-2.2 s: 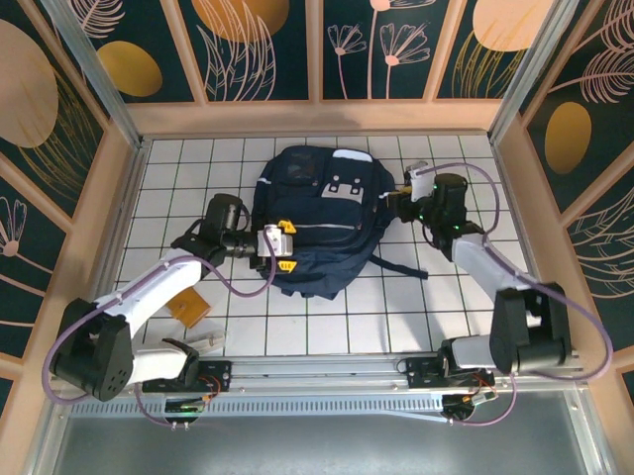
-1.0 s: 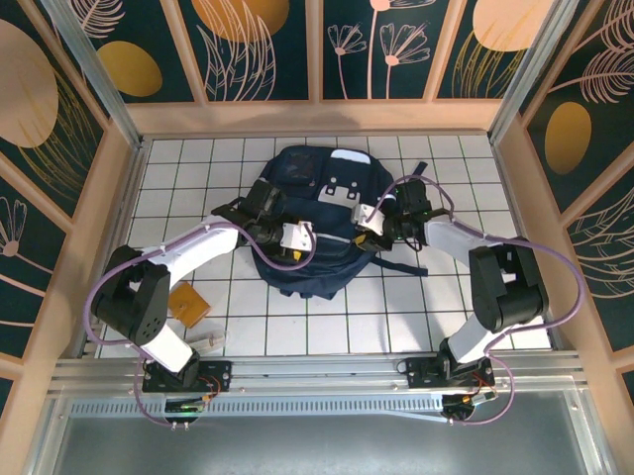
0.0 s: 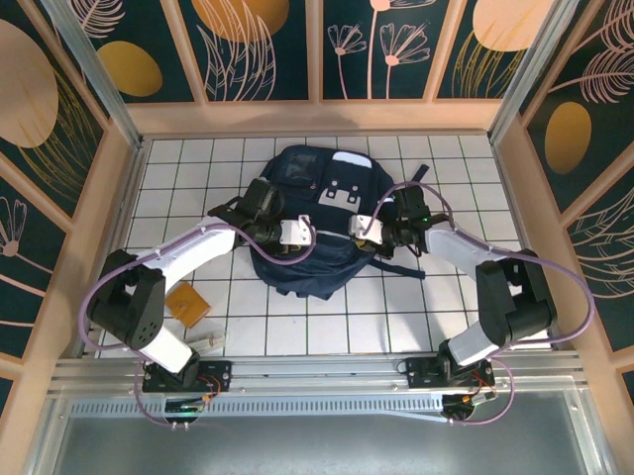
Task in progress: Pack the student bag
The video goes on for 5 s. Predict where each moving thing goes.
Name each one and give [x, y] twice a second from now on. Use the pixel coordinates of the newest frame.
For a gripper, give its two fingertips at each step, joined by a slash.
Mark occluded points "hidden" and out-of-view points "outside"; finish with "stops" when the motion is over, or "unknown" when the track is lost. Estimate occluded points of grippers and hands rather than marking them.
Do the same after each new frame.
robot's left gripper: [300, 241]/[300, 241] [308, 234]/[308, 234] [312, 234]/[312, 234] [316, 233]/[316, 233] [316, 233]/[316, 233] [314, 233]/[314, 233] [306, 228]/[307, 228] [314, 213]/[319, 231] [314, 240]/[322, 245] [315, 254]/[325, 252] [313, 250]/[325, 248]
robot's right gripper: [357, 243]/[357, 243] [350, 252]/[350, 252] [365, 246]/[369, 230] [367, 243]/[373, 230] [366, 234]/[366, 234] [356, 241]/[356, 241] [327, 245]/[327, 245] [325, 243]/[329, 230] [348, 248]/[347, 233] [343, 255]/[341, 241] [339, 241]/[339, 239]

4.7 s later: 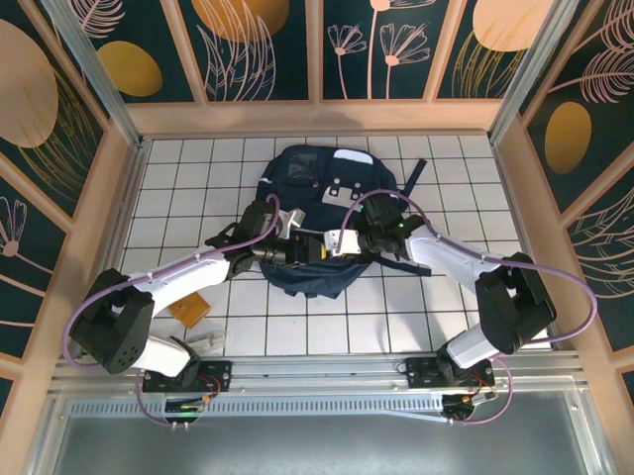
robot's left gripper: [314, 257]/[325, 254] [316, 246]/[327, 243] [319, 237]/[326, 235] [317, 237]/[317, 237] [292, 227]/[293, 227] [305, 237]/[319, 242] [312, 238]/[323, 236] [321, 237]/[321, 237] [282, 233]/[282, 233] [277, 238]/[277, 238] [289, 239]/[290, 239]
robot's right gripper: [342, 250]/[341, 246] [337, 235]/[337, 233] [333, 234]/[333, 234] [331, 233]/[331, 232] [333, 230]/[333, 230] [335, 229]/[335, 228] [333, 228]/[333, 228] [332, 225]/[332, 225] [340, 223]/[340, 223] [336, 230]/[337, 219] [309, 224]/[310, 219]

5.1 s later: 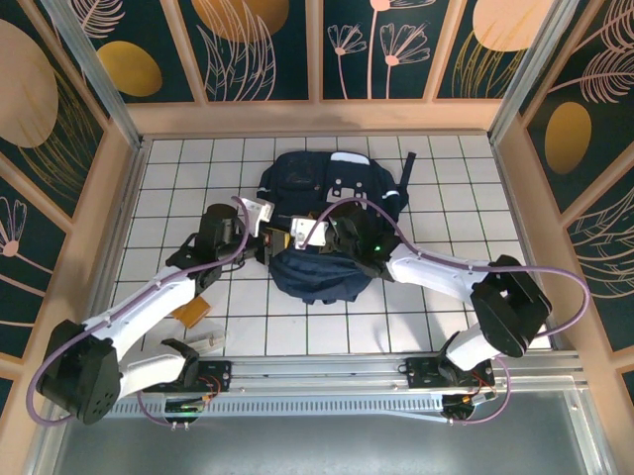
robot's left gripper: [287, 236]/[287, 236] [277, 229]/[283, 233] [295, 228]/[303, 237] [304, 237]/[309, 239] [308, 240]/[313, 243] [318, 248]/[320, 249] [314, 238]/[323, 238] [303, 228]/[315, 226] [303, 230]/[303, 230] [280, 228]/[280, 228] [289, 237]/[299, 240]
robot's right gripper: [310, 221]/[310, 220] [328, 214]/[328, 212] [326, 219]/[327, 217] [326, 220]/[327, 218] [326, 220]/[327, 218] [325, 221]/[325, 219] [324, 222]/[324, 220] [317, 219]/[317, 218] [317, 222]/[317, 221] stops

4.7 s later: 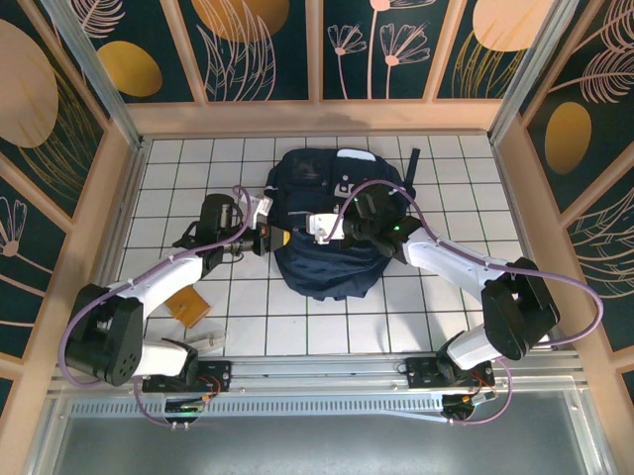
robot's left gripper: [287, 235]/[288, 235] [287, 233]/[301, 236] [290, 228]/[294, 228] [290, 236]/[291, 237] [293, 243]/[297, 245] [294, 245]/[294, 245] [289, 242]/[289, 242] [265, 204]/[265, 204] [270, 222]/[277, 239] [281, 222]/[284, 240] [288, 234]/[288, 234]

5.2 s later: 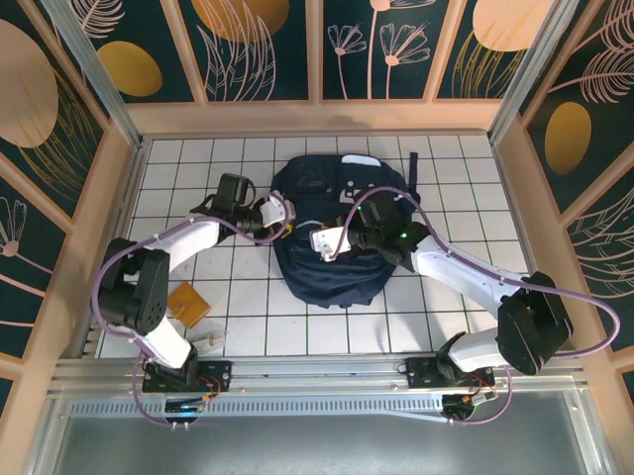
navy blue backpack: [338, 228] [341, 226] [333, 223] [325, 221] [317, 216] [315, 213] [315, 213] [315, 214] [314, 218] [315, 222] [328, 212]
clear plastic pencil case: [204, 343] [204, 343] [204, 343] [204, 343] [204, 343] [204, 343] [202, 339] [216, 326] [266, 275] [307, 217] [329, 205]
robot's left gripper: [290, 225]/[290, 225] [277, 204]/[287, 237] [292, 204]/[297, 228] [292, 194]/[293, 196] [278, 182]/[279, 183] [277, 182]/[277, 183] [276, 183]/[277, 184] [275, 186]/[276, 187] [276, 186]/[277, 187] [281, 188]/[281, 189] [306, 197]/[307, 198]
robot's right gripper: [322, 235]/[322, 234] [311, 221]/[311, 219] [305, 224]/[305, 223] [288, 277]/[291, 234] [228, 333]/[214, 294] [221, 353]/[208, 328] [221, 343]/[215, 330] [241, 337]/[237, 326] [291, 285]/[294, 273] [317, 231]/[328, 220] [337, 222]/[364, 194]

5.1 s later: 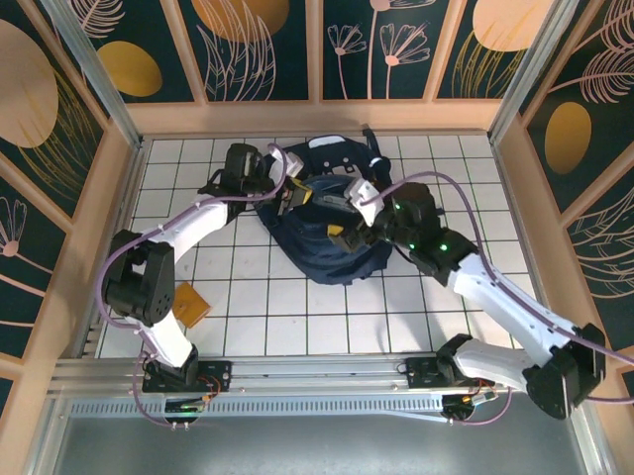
orange notebook: [187, 305] [187, 305] [187, 305] [189, 298] [205, 285] [235, 301] [244, 309] [243, 310] [254, 310] [293, 271] [331, 219]
robot's left gripper: [309, 191]/[309, 191] [299, 189]/[299, 190] [296, 191]/[296, 191] [295, 191]/[296, 192] [294, 192]/[295, 193] [294, 192]/[295, 193] [292, 188]/[293, 189] [290, 188]/[291, 188] [290, 187]/[291, 188] [288, 186]/[288, 187] [304, 195]/[305, 196]
robot's right gripper: [331, 227]/[355, 195] [244, 319]/[239, 285] [197, 318]/[195, 286] [204, 315]/[202, 300] [214, 297]/[214, 297] [254, 323]/[250, 303] [252, 294]/[262, 281] [244, 304]/[258, 296] [250, 299]/[250, 299] [304, 261]/[304, 261] [341, 224]/[341, 224]

